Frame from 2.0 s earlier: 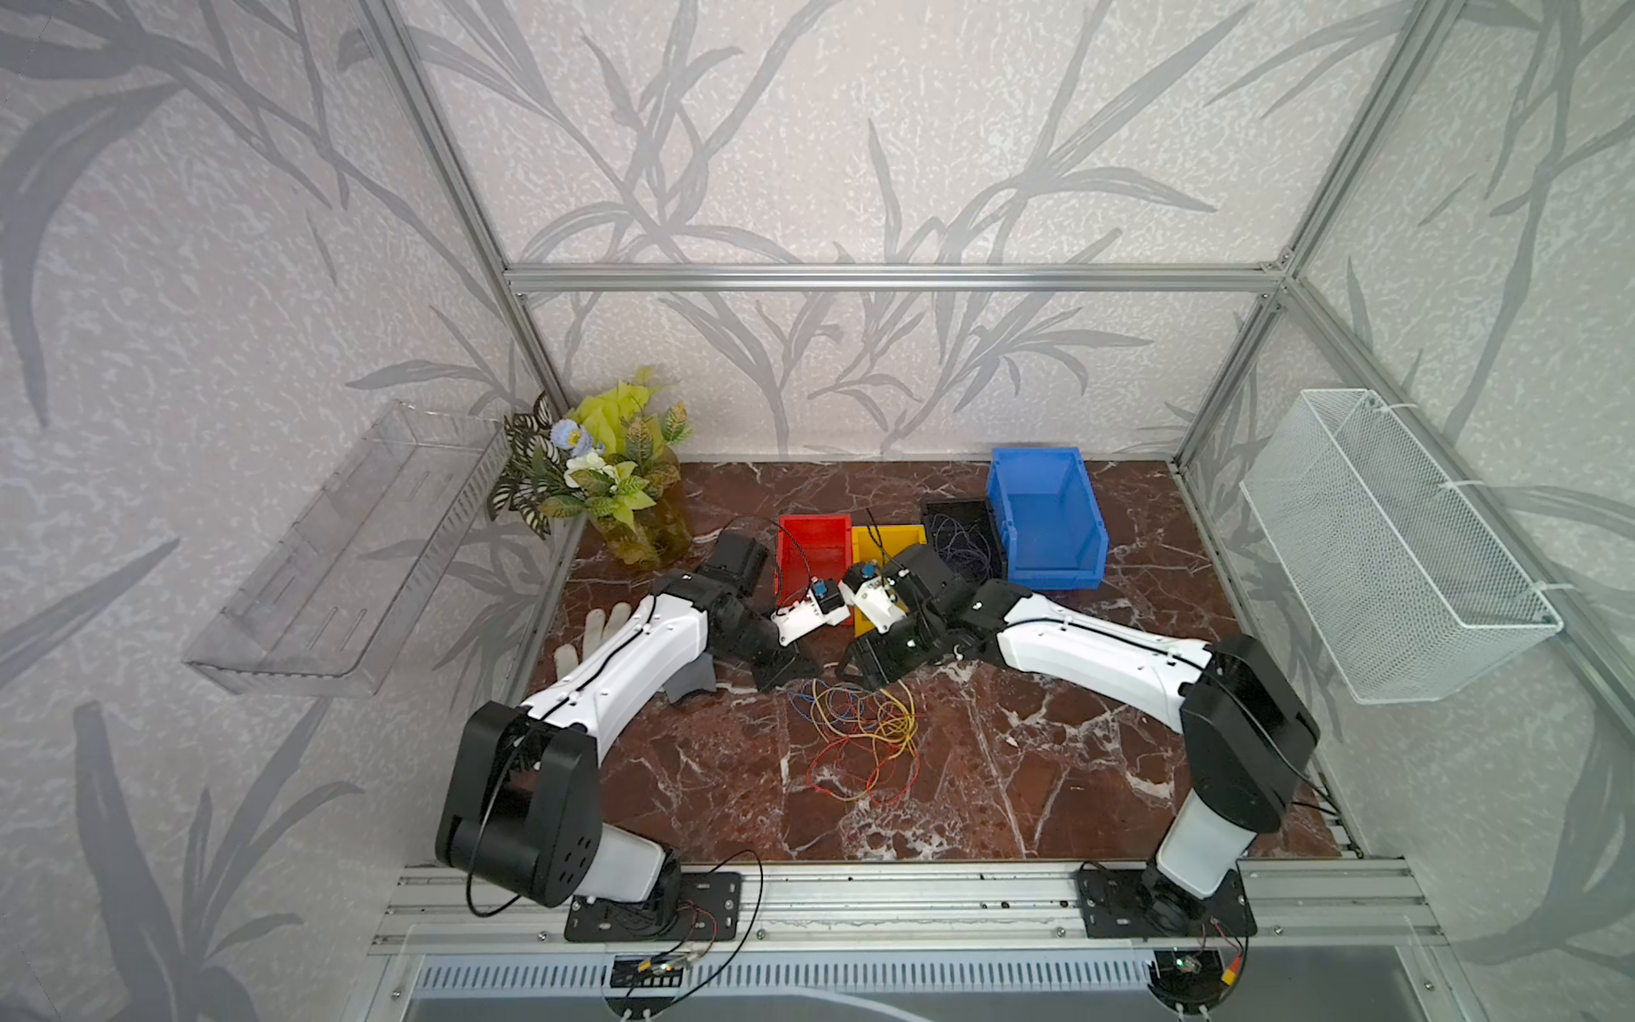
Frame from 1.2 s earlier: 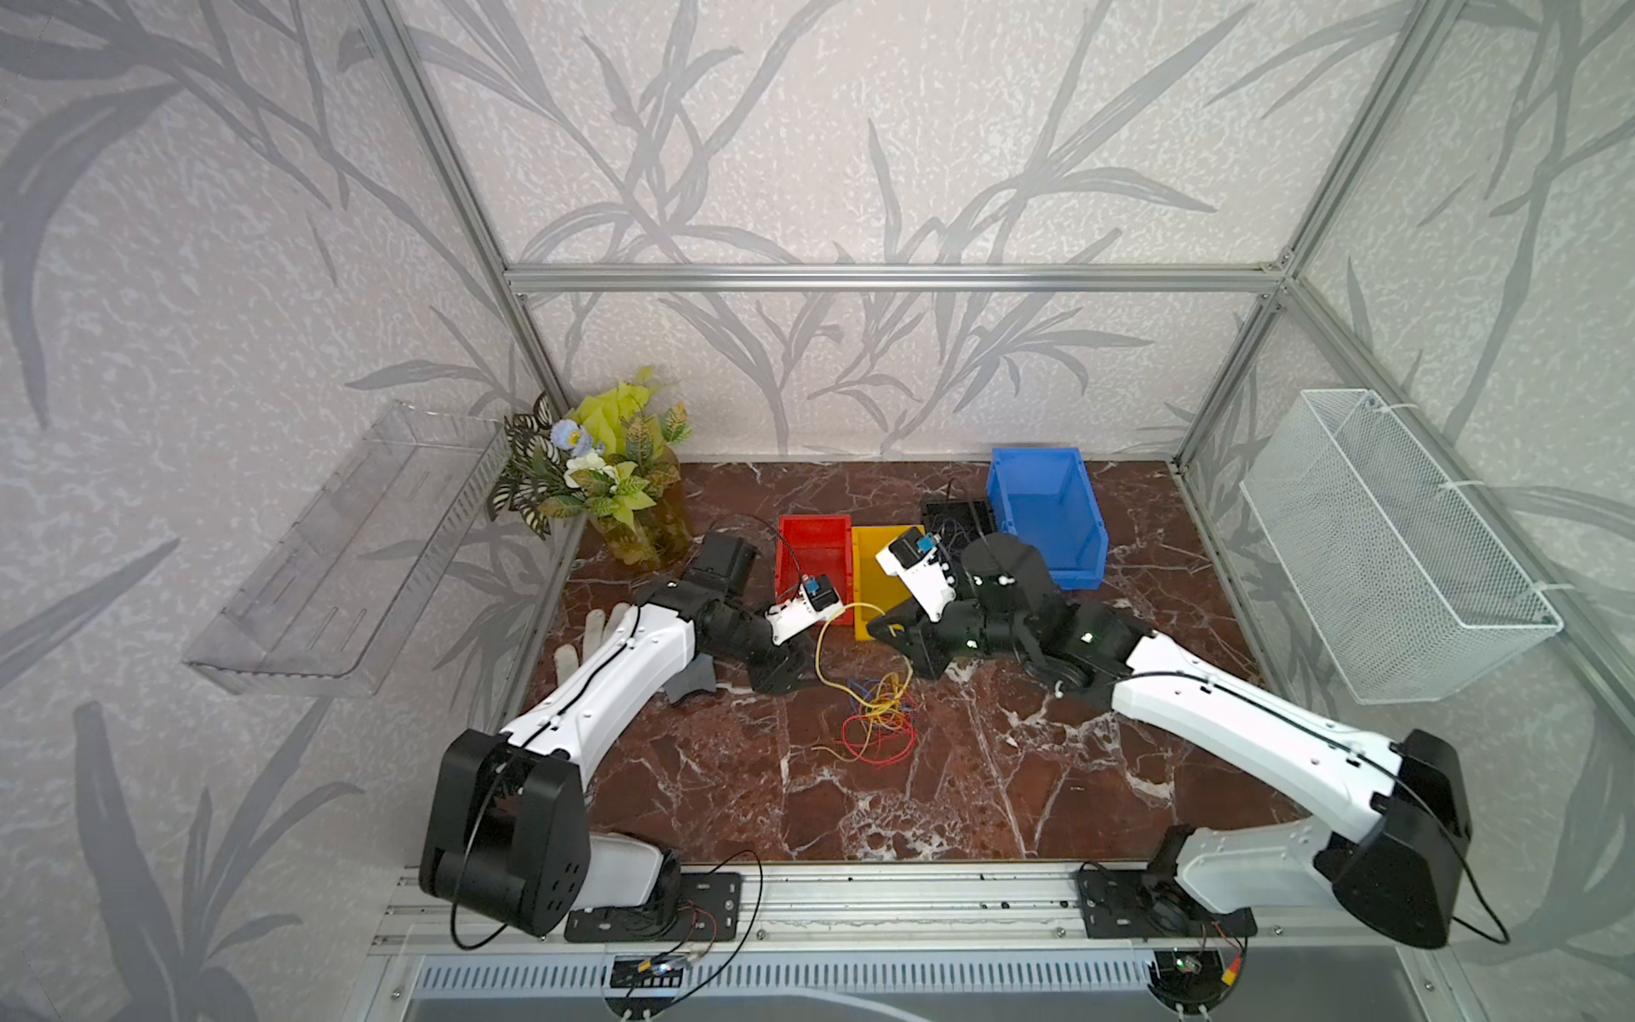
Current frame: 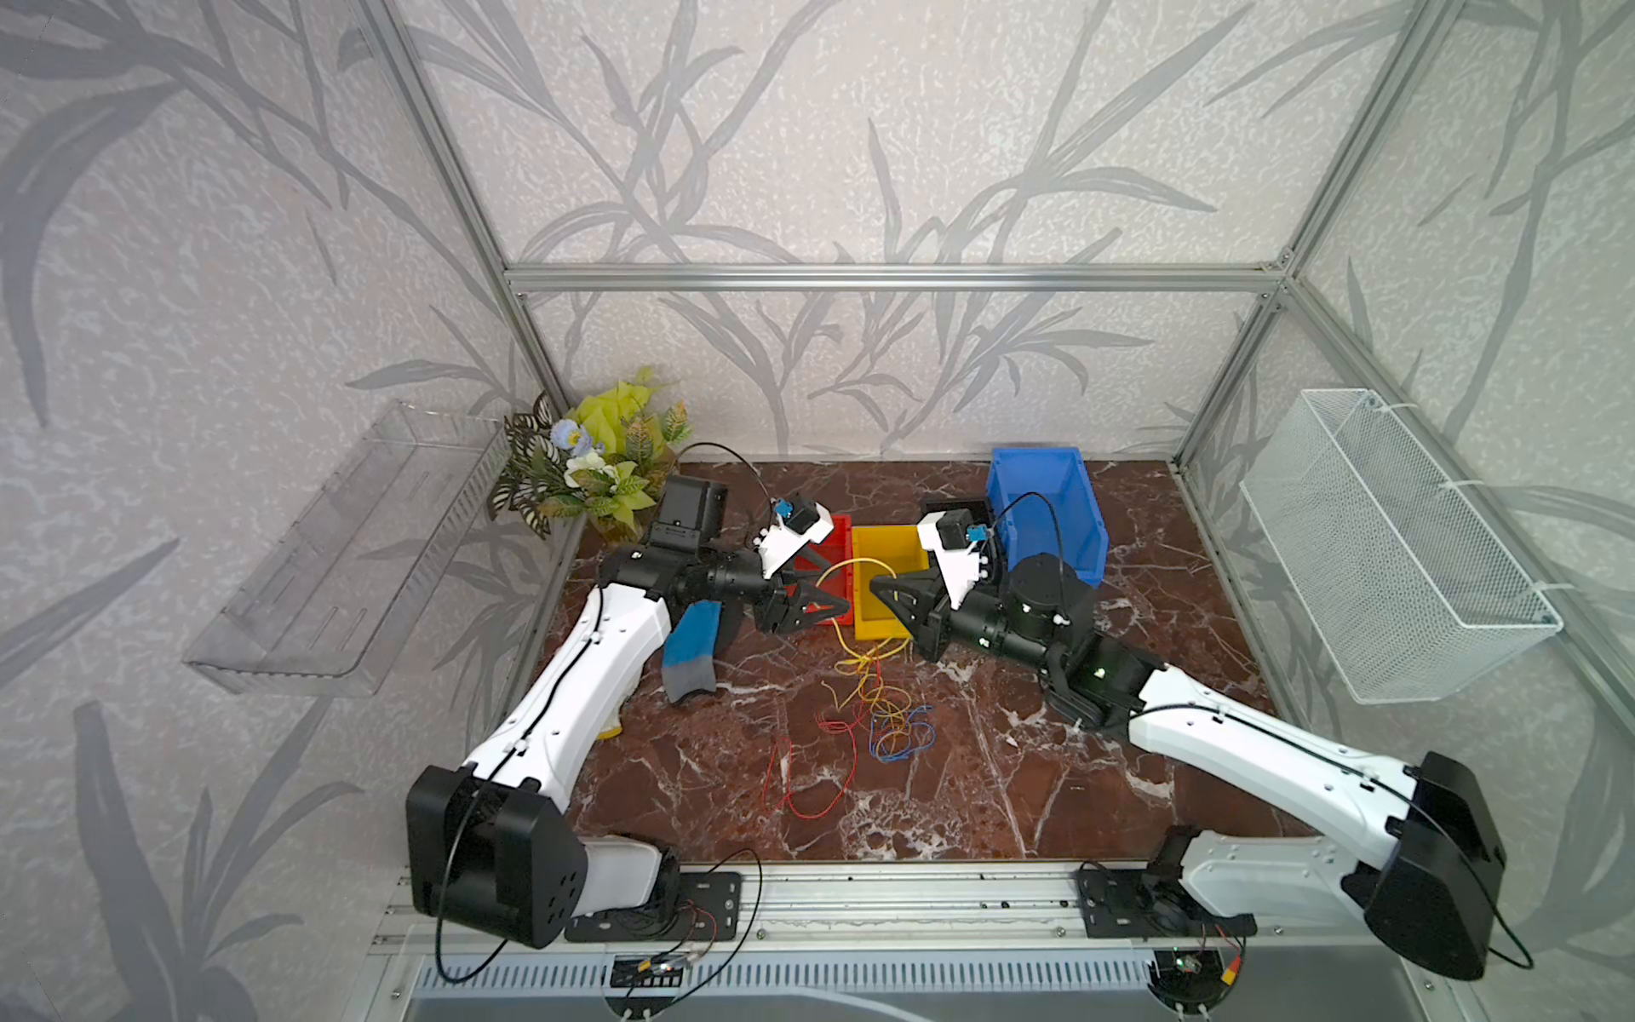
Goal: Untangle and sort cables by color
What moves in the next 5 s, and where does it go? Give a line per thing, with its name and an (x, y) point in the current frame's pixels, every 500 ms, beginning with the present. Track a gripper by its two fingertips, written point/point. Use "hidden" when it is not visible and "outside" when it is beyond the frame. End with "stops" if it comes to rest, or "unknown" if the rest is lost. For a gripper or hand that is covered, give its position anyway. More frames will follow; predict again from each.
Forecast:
yellow cable: (869, 641) (864, 644) (863, 641) (875, 648) (874, 638) (870, 636) (866, 632) (865, 605) (858, 602) (877, 622) (900, 634)
robot's left gripper: (838, 573)/(847, 606) (821, 569)/(821, 569) (822, 576)/(822, 576) (852, 598)/(852, 598) (843, 581)/(843, 581) (839, 576)/(839, 576) (832, 572)/(832, 572) (794, 577)/(794, 577) (808, 527)/(808, 527) (870, 556)/(870, 556) (917, 579)/(917, 579)
robot's right gripper: (871, 587)/(871, 586) (913, 585)/(913, 585) (916, 578)/(917, 578) (904, 598)/(922, 580) (937, 612)/(979, 578) (871, 663)/(891, 643) (878, 627)/(878, 627) (939, 615)/(939, 615) (880, 696)/(880, 696) (865, 692)/(865, 692) (881, 653)/(881, 653)

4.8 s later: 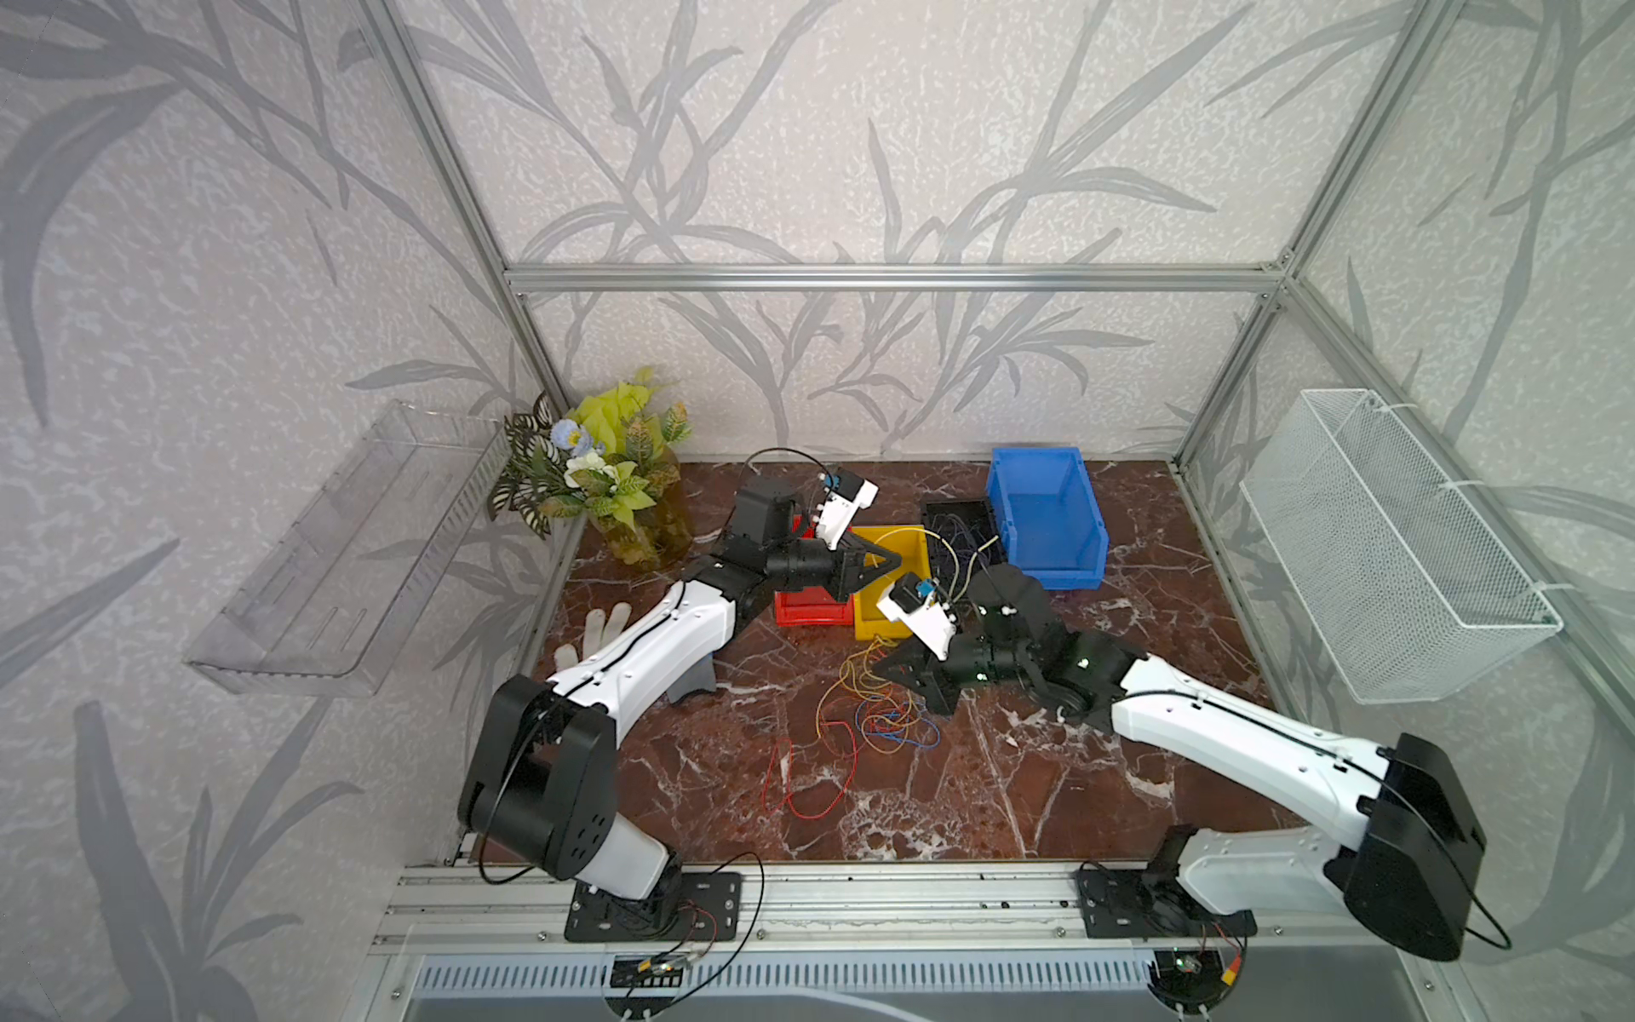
yellow cable: (894, 644) (911, 616) (909, 612) (894, 632) (892, 640) stops
robot's left gripper: (901, 563)/(901, 563) (922, 568)/(922, 568) (892, 527)/(892, 528) (865, 545)/(865, 545) (862, 532)/(869, 538) (874, 555)/(886, 565) (881, 587)/(894, 598) (850, 567)/(871, 587) (775, 537)/(801, 553) (755, 560)/(781, 574) (749, 567)/(776, 580)
robot's right gripper: (874, 671)/(874, 671) (881, 659)/(881, 659) (911, 679)/(911, 679) (938, 660)/(938, 660) (936, 658)/(936, 658) (934, 637)/(956, 623) (917, 572)/(946, 573) (895, 569)/(917, 587) (832, 562)/(860, 571) (823, 581)/(846, 579) (833, 592)/(850, 588)

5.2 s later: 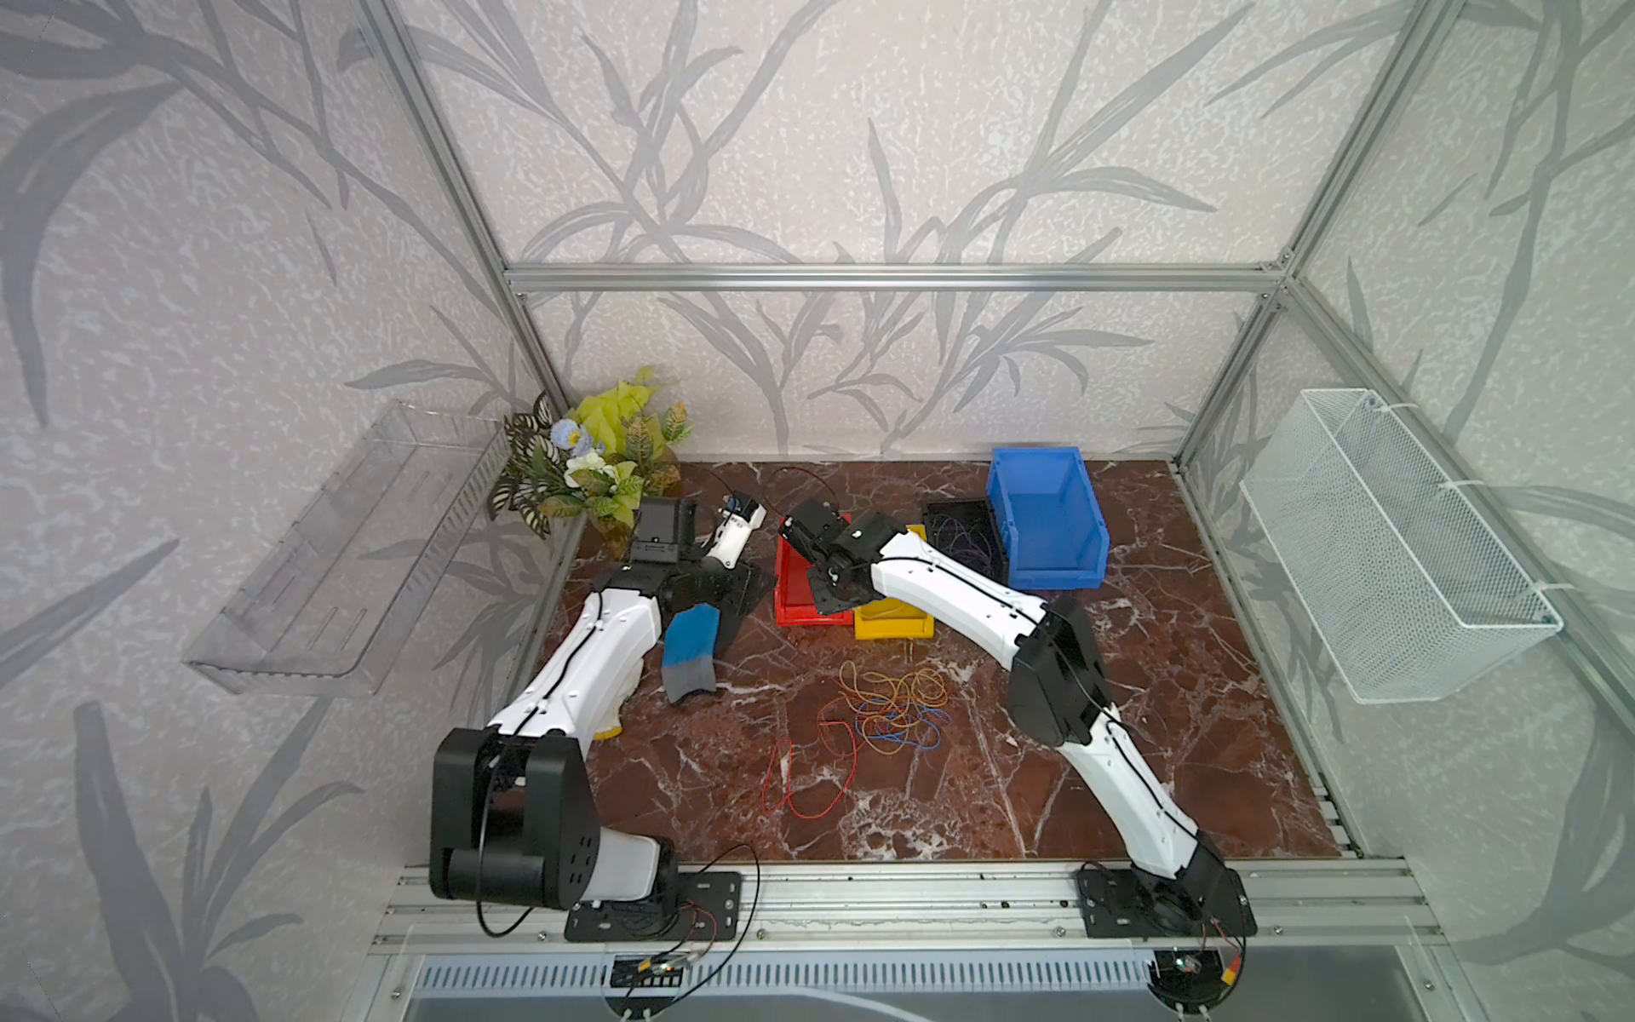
robot's left gripper: (748, 567)/(774, 580) (746, 566)/(772, 579) (744, 565)/(771, 579) (743, 567)/(770, 581) (745, 579)/(768, 595) (775, 622)/(794, 643) stops
robot's right gripper: (842, 594)/(845, 593) (858, 591)/(859, 591) (879, 599)/(880, 599) (871, 602)/(872, 602) (875, 596)/(894, 589) (926, 651)/(951, 645) (834, 591)/(856, 586) (842, 586)/(864, 581) (856, 589)/(857, 588) (868, 594)/(869, 594) (870, 591)/(871, 591)

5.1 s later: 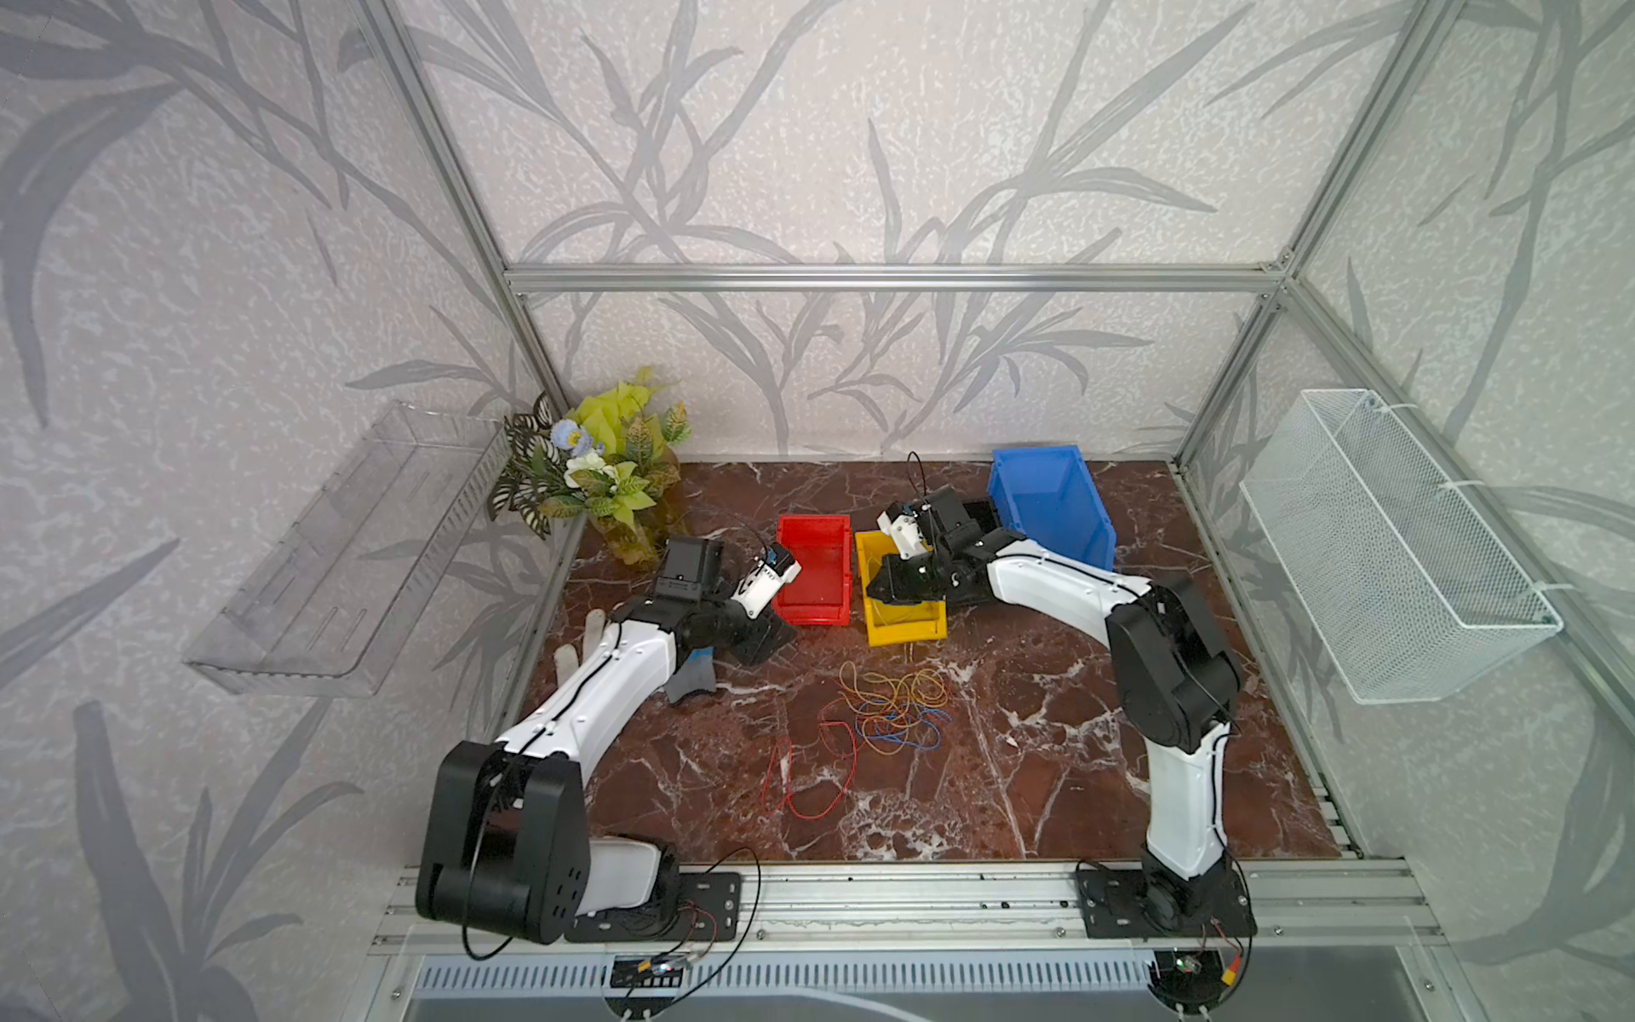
yellow cable: (892, 649) (892, 651) (892, 654) (892, 657) (892, 657) (892, 657) (890, 656) (878, 644) (865, 640) (871, 641) (863, 611)
blue cable: (897, 731) (897, 731) (897, 731) (897, 731) (897, 731) (897, 731) (897, 727) (886, 699) (885, 693) (901, 700) (914, 700)
robot's left gripper: (776, 613)/(796, 633) (776, 616)/(795, 636) (774, 616)/(794, 637) (772, 617)/(792, 637) (777, 618)/(797, 638) (808, 626)/(826, 647) (814, 629)/(831, 653) (850, 543)/(863, 578) (883, 562)/(886, 606) (869, 613)/(870, 630) (817, 555)/(817, 555)
robot's right gripper: (870, 591)/(870, 591) (875, 586)/(875, 586) (872, 594)/(874, 595) (873, 585)/(894, 584) (901, 595)/(924, 593) (942, 678)/(968, 674) (946, 679)/(946, 679) (910, 595)/(910, 595) (902, 585)/(902, 585) (936, 596)/(936, 596) (970, 615)/(970, 615)

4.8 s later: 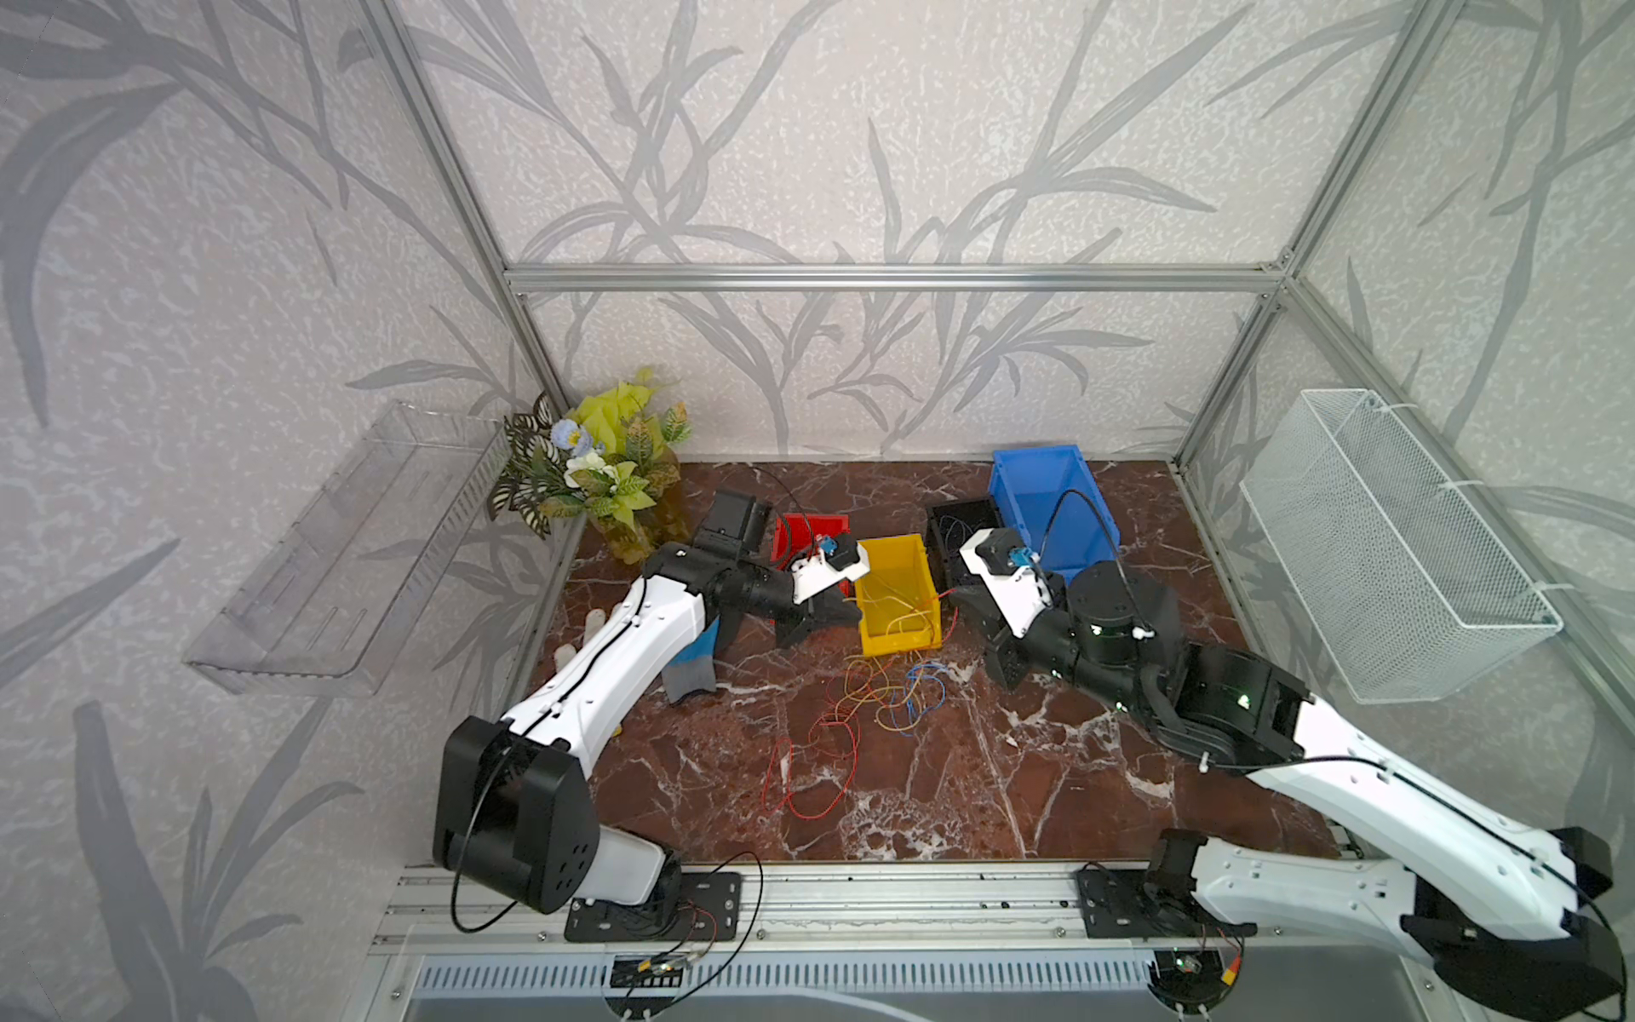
yellow cable: (879, 639) (857, 596) (868, 606) (879, 616) (884, 625) stops
robot's left gripper: (858, 614)/(858, 614) (783, 502)/(783, 502) (783, 503)/(783, 503) (872, 525)/(872, 525) (883, 544)/(883, 544) (880, 531)/(888, 548) (893, 515)/(904, 533) (877, 535)/(884, 559) (886, 541)/(882, 561) (879, 558)/(875, 573) (876, 585)/(876, 585)
robot's right gripper: (951, 597)/(951, 597) (999, 631)/(999, 631) (1051, 605)/(1051, 605) (1032, 583)/(1032, 583) (1022, 592)/(1022, 592) (1010, 598)/(1010, 598) (1003, 602)/(1003, 602) stops

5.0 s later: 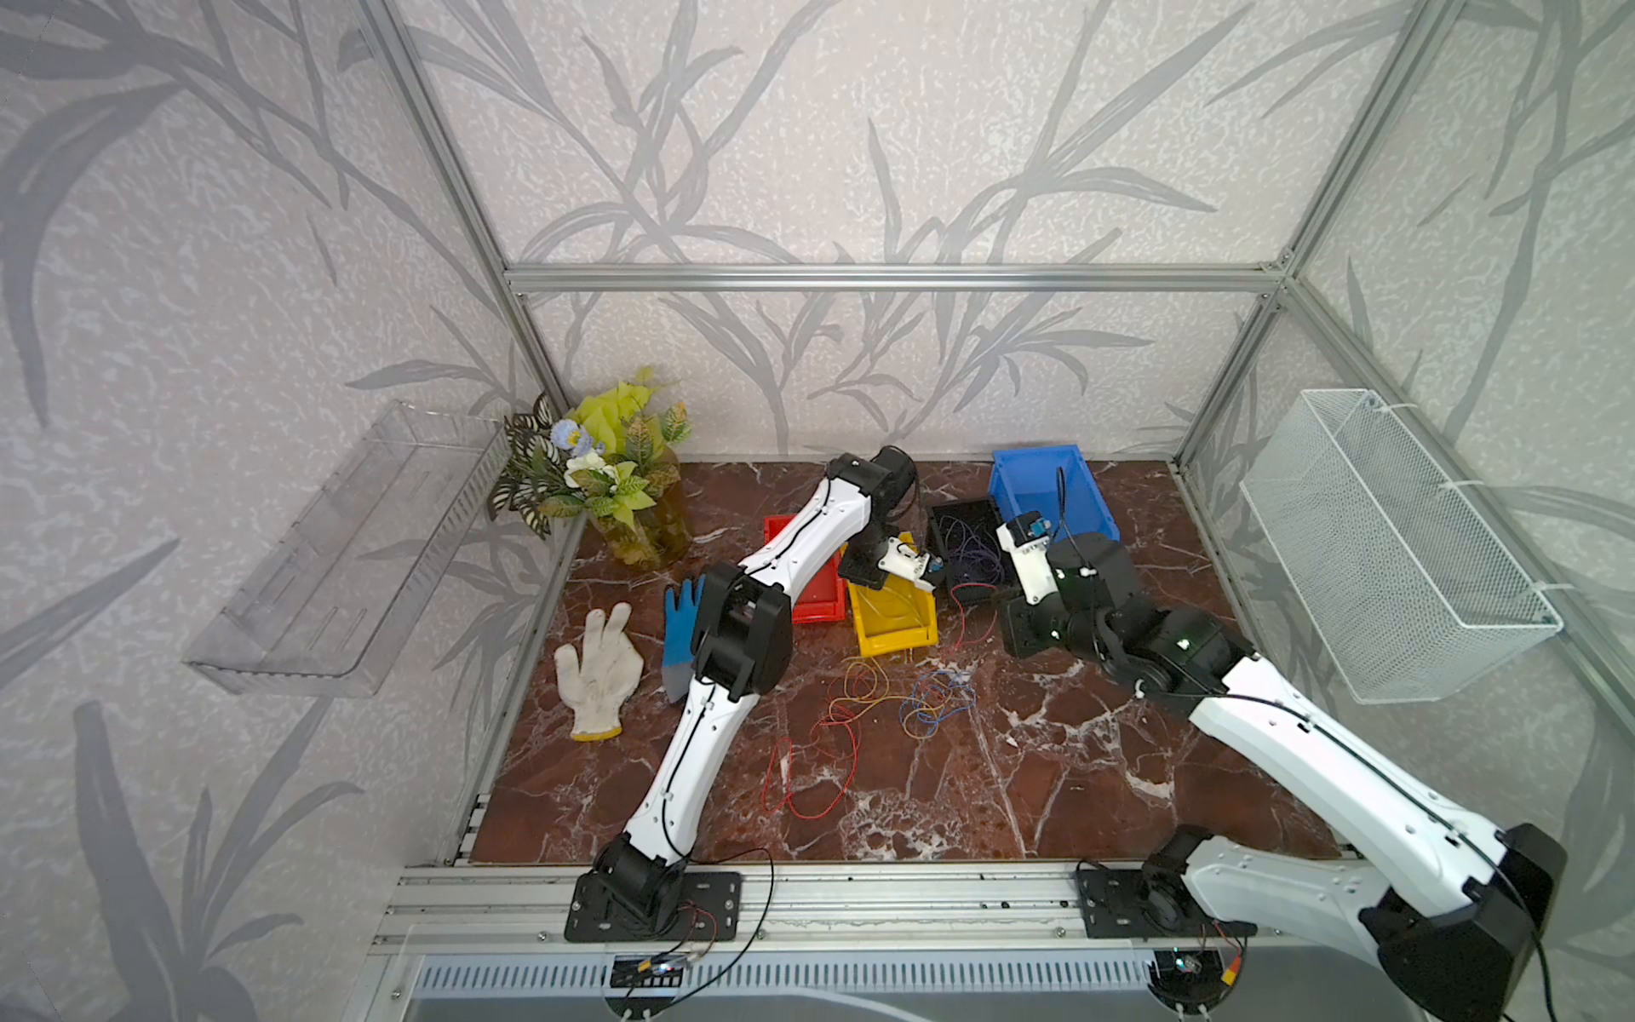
robot's left gripper: (876, 585)/(876, 585) (886, 524)/(882, 545) (817, 492)/(835, 510) (780, 561)/(802, 573) (772, 564)/(795, 576) (770, 564)/(793, 576) (768, 566)/(791, 578) (768, 569)/(790, 581) (767, 571)/(790, 583) (780, 594)/(799, 609) (781, 615)/(798, 634)
robot's right gripper: (994, 599)/(994, 599) (982, 609)/(984, 608) (918, 584)/(949, 571) (854, 558)/(874, 554) (850, 559)/(865, 557) (856, 568)/(860, 568) (874, 579)/(874, 579) (893, 584)/(893, 584) (879, 579)/(897, 579) (949, 625)/(981, 624) (958, 657)/(978, 659)

